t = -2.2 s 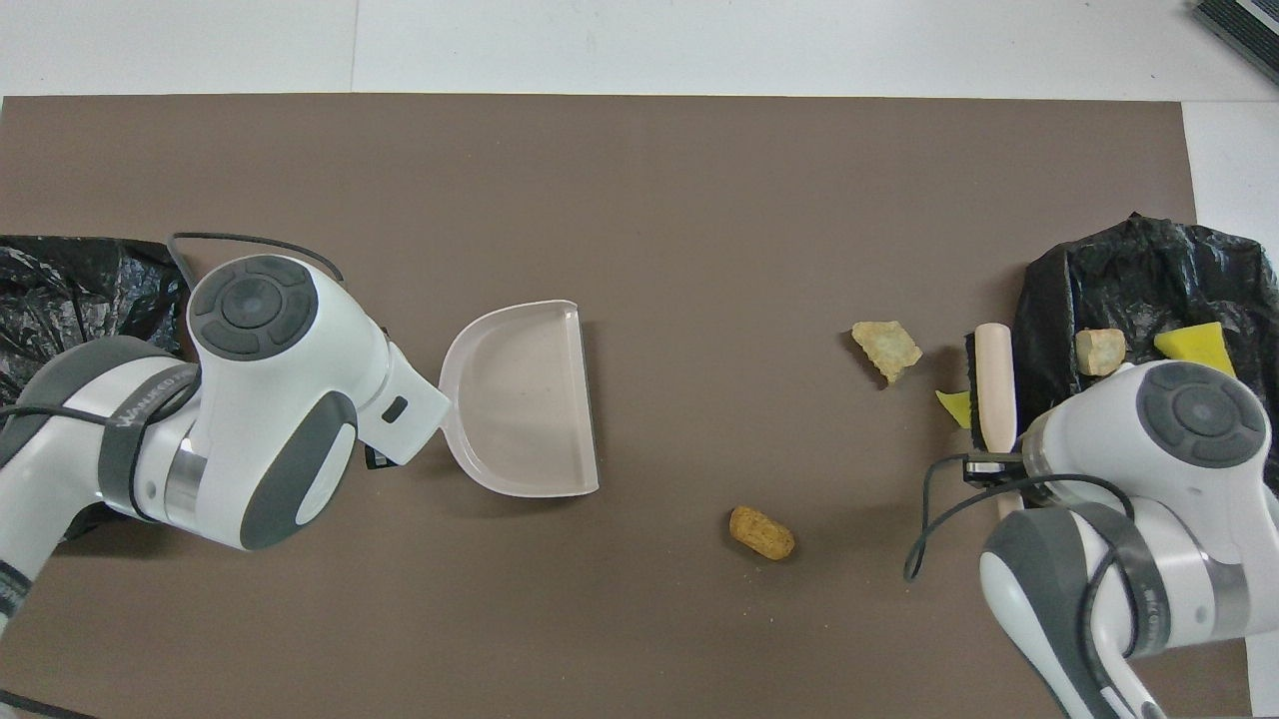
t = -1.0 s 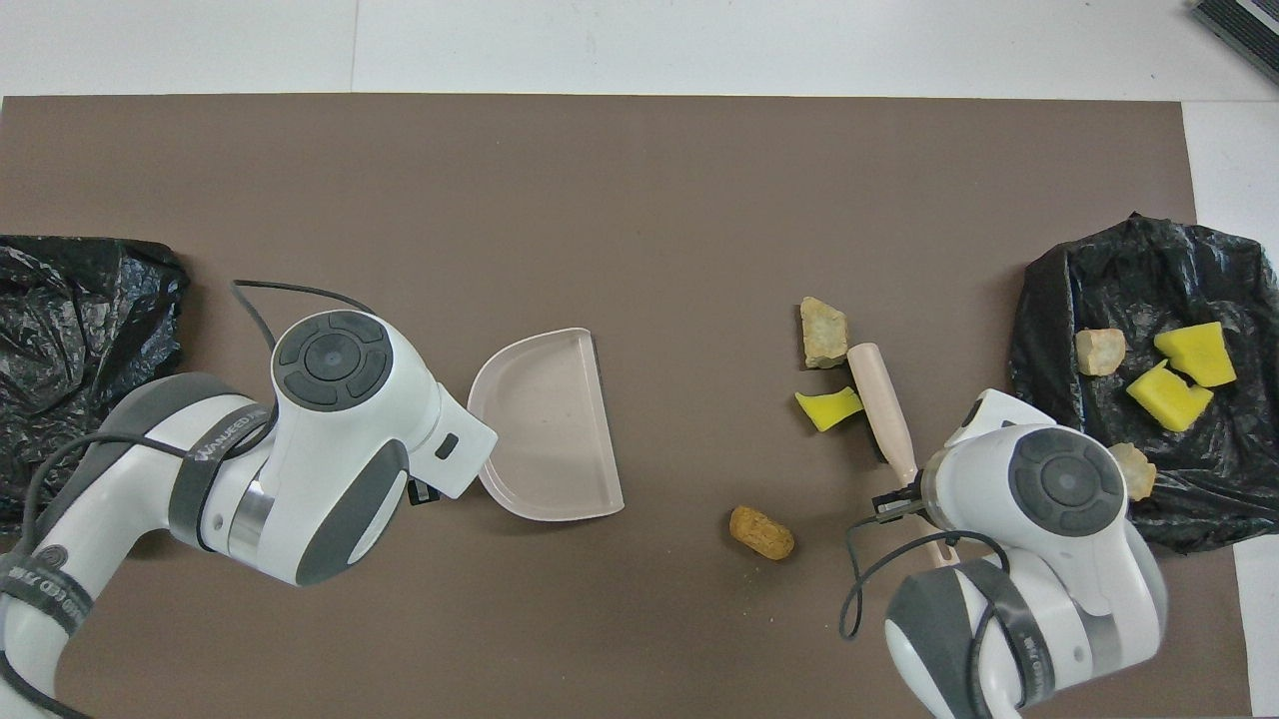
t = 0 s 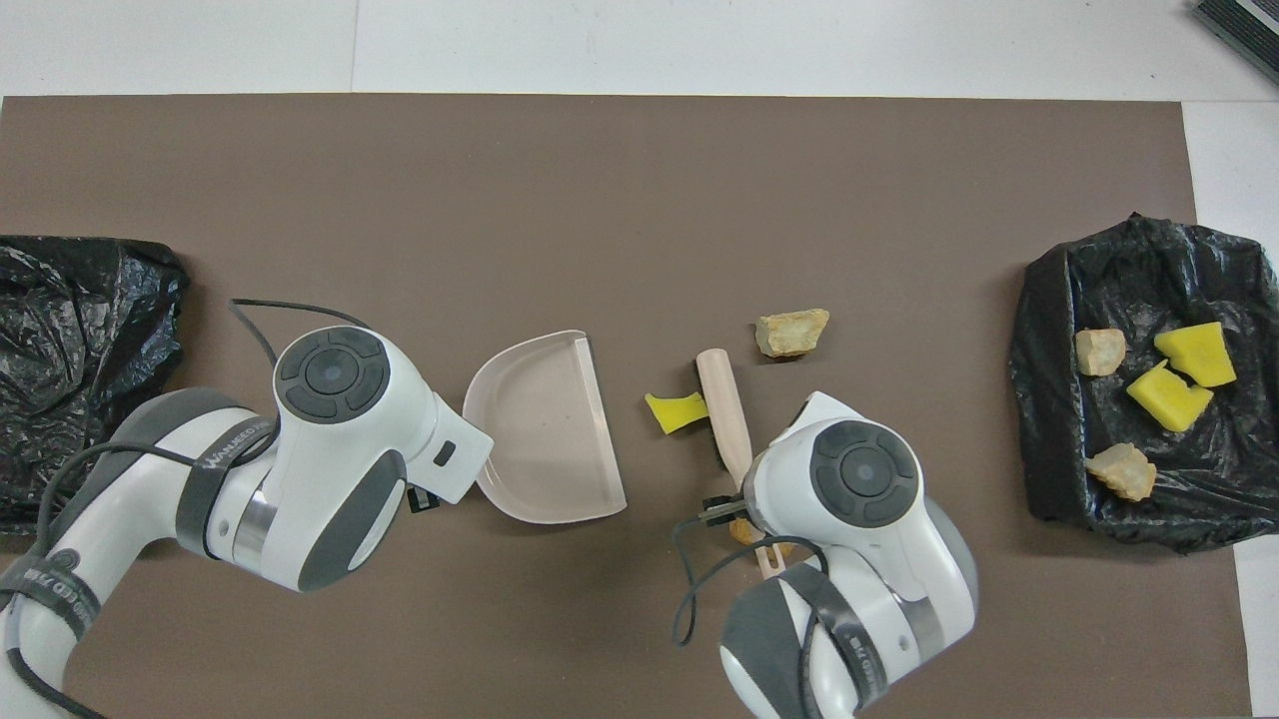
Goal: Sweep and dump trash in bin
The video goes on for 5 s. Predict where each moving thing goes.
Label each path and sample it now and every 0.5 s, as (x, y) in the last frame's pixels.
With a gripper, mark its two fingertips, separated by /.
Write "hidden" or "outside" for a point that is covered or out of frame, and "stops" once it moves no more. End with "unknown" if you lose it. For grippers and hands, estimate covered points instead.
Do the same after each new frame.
beige hand brush: (741, 471) (632, 479) (621, 481) (716, 581) (743, 630) (750, 622) (711, 513) (669, 463) (627, 460) (707, 427) (826, 392)
yellow sponge piece: (675, 411) (536, 405) (536, 405) (536, 405) (536, 405) (536, 405) (536, 405) (535, 405) (532, 405) (514, 407) (512, 407)
brown nugget: (761, 531) hidden hidden hidden hidden (753, 521) (694, 450) (649, 409) (592, 402) (566, 405) (564, 405)
robot's right gripper: (768, 498)/(748, 502) (649, 515)/(628, 518) (677, 546)/(656, 543) (726, 611)/(704, 603) (751, 667)/(732, 650) (722, 646)/(705, 631) (693, 543)/(675, 531) (659, 494)/(641, 486) (613, 503)/(592, 504) (731, 460)/(710, 462) (887, 404)/(866, 406)

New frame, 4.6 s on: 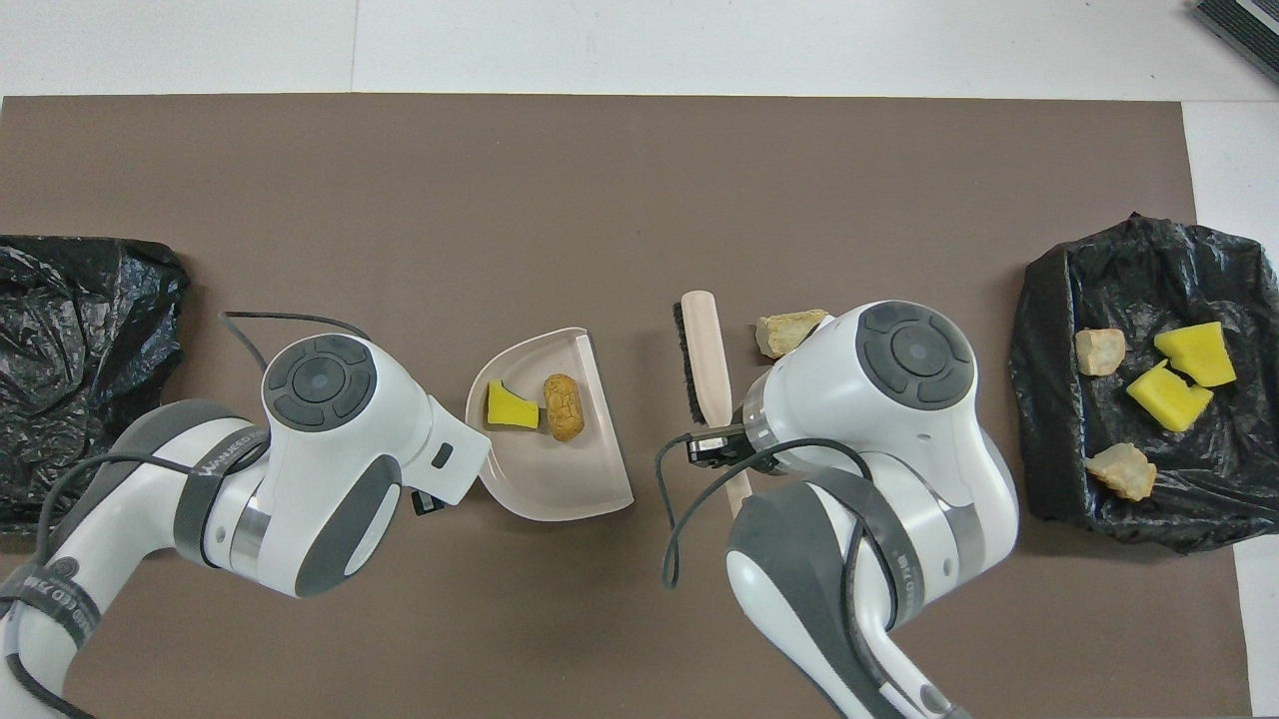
beige dustpan: (520, 427) (520, 427) (520, 427) (520, 427) (518, 426) (516, 423) (506, 409) (420, 357) (250, 340) (76, 330) (17, 357)
beige hand brush: (721, 421) (843, 387) (888, 384) (779, 405) (668, 431) (675, 429) (697, 455) (626, 535) (610, 571) stops
yellow sponge piece: (512, 407) (512, 407) (512, 407) (512, 407) (507, 412) (498, 421) (486, 411) (396, 359) (226, 340) (38, 336) hidden
brown nugget: (564, 405) (564, 405) (564, 405) (564, 405) (555, 411) (536, 423) (522, 405) (434, 346) (260, 316) (72, 310) hidden
pale pastry piece: (791, 332) (791, 332) (791, 332) (716, 367) (605, 416) (580, 423) (566, 399) (478, 332) (304, 288) (116, 278) hidden
robot's left gripper: (436, 469)/(429, 445) (436, 469)/(430, 445) (436, 469)/(430, 445) (436, 469)/(430, 445) (435, 471)/(428, 447) (439, 481)/(429, 458) (435, 476)/(422, 456) (344, 436)/(327, 417) (171, 428)/(149, 413) outside outside
robot's right gripper: (752, 448)/(731, 451) (909, 401)/(888, 403) (885, 406)/(866, 410) (758, 433)/(740, 439) (625, 467)/(606, 471) (690, 452)/(671, 455) (716, 480)/(695, 483) (642, 568)/(620, 569) (624, 605)/(603, 606) (660, 586)/(582, 587) (747, 523)/(657, 534)

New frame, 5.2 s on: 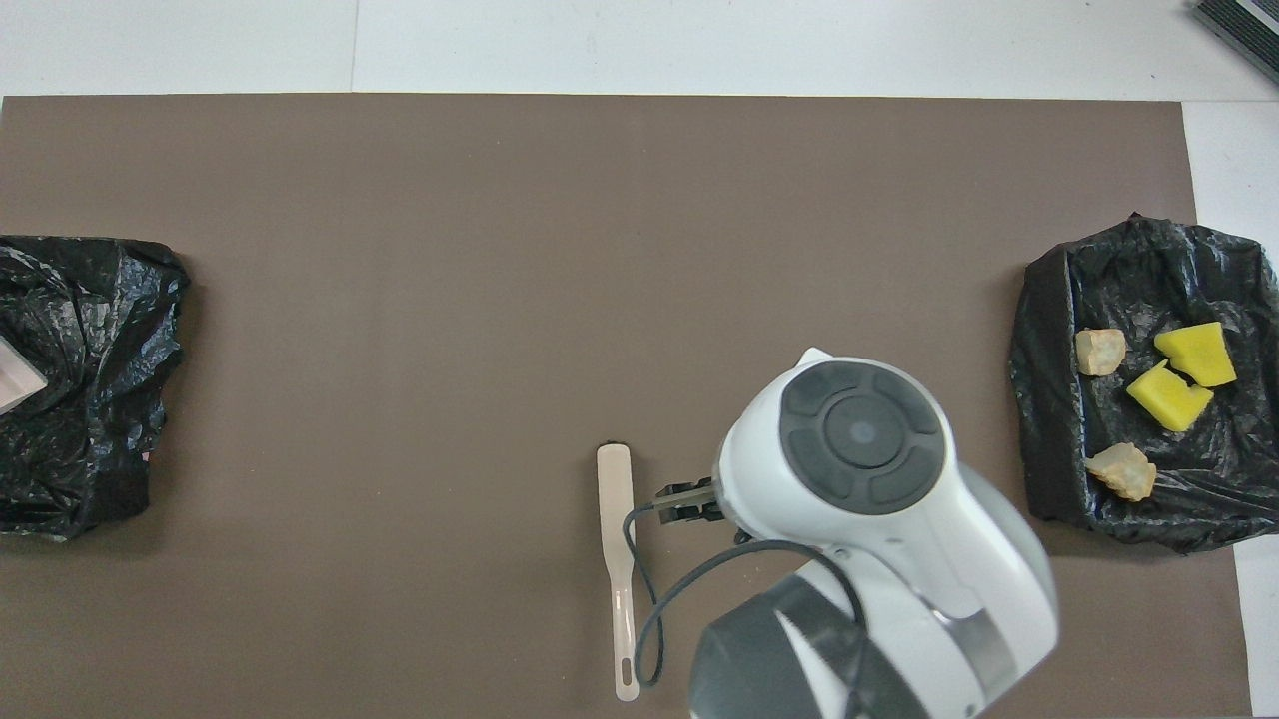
beige dustpan: (2, 375) hidden hidden hidden hidden hidden hidden hidden hidden (46, 330) (204, 280)
robot's left gripper: outside outside outside outside outside outside outside outside outside outside (131, 360)/(99, 345)
robot's right gripper: (794, 484)/(702, 501) (995, 365)/(901, 403) (1121, 338)/(1022, 368) (1202, 337)/(1092, 349) (1227, 355)/(1115, 364) (1270, 347)/(1154, 352) (1258, 346)/(1144, 351) stops

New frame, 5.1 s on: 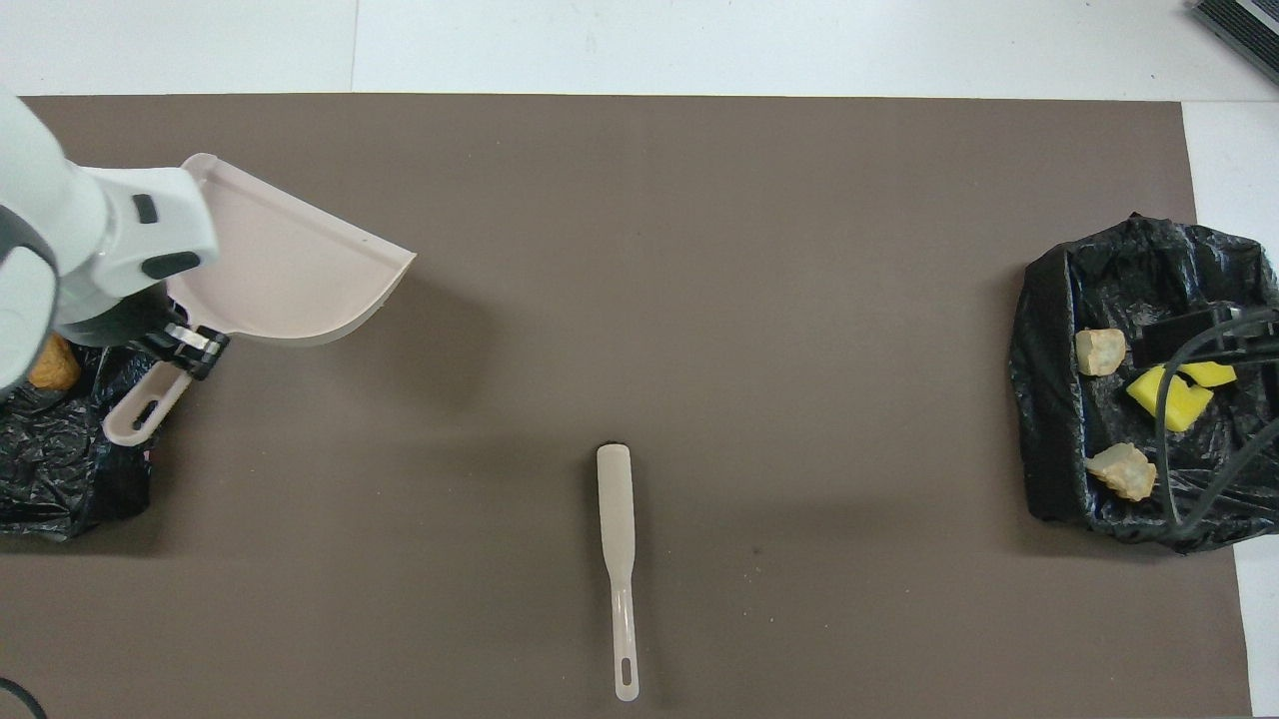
beige dustpan: (270, 284) (420, 266) (589, 268) (630, 292) stops
robot's left gripper: (209, 365)/(176, 353) (459, 335)/(429, 330) (608, 345)/(582, 343) (639, 353)/(615, 352) (653, 346)/(628, 347) (649, 342)/(621, 343) (649, 316)/(576, 320) (565, 277)/(488, 289) (445, 291)/(364, 292) (309, 321)/(227, 312) (174, 337)/(84, 330)

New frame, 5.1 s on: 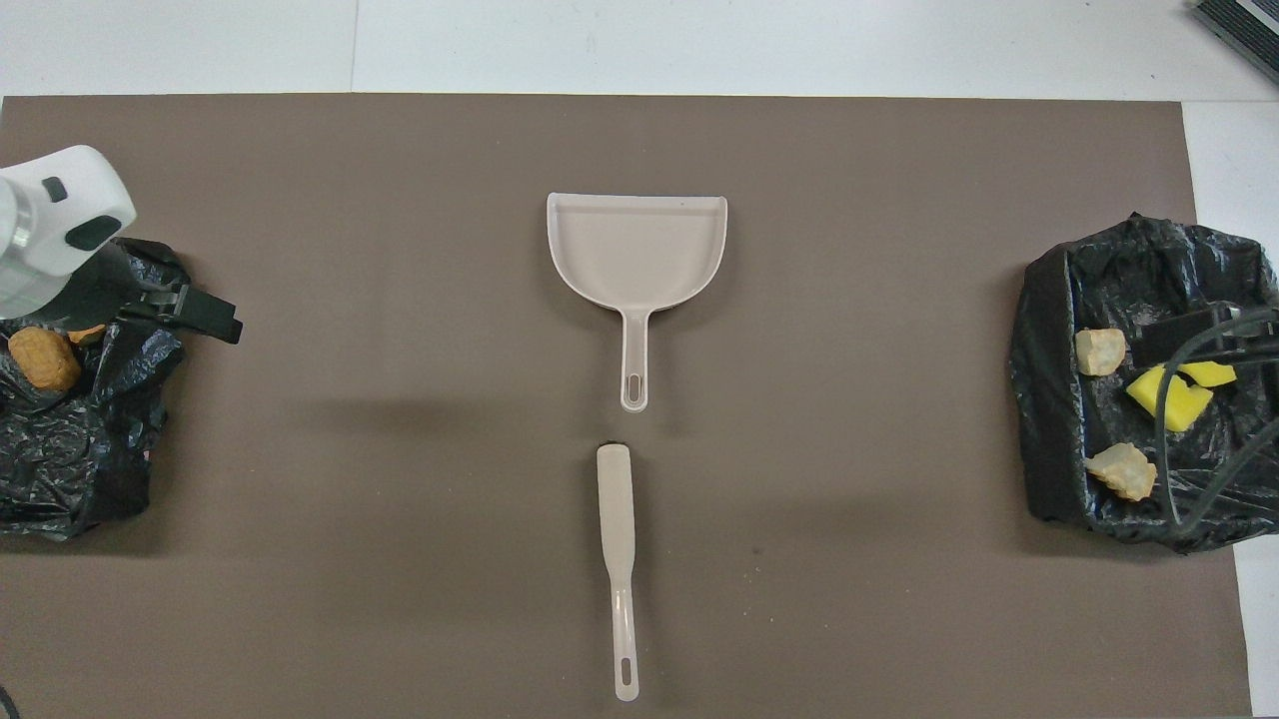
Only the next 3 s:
robot's left gripper: (162, 338)/(70, 331) (110, 354)/(3, 362) (109, 365)/outside (93, 377)/outside (80, 383)/outside (63, 382)/outside (60, 381)/outside

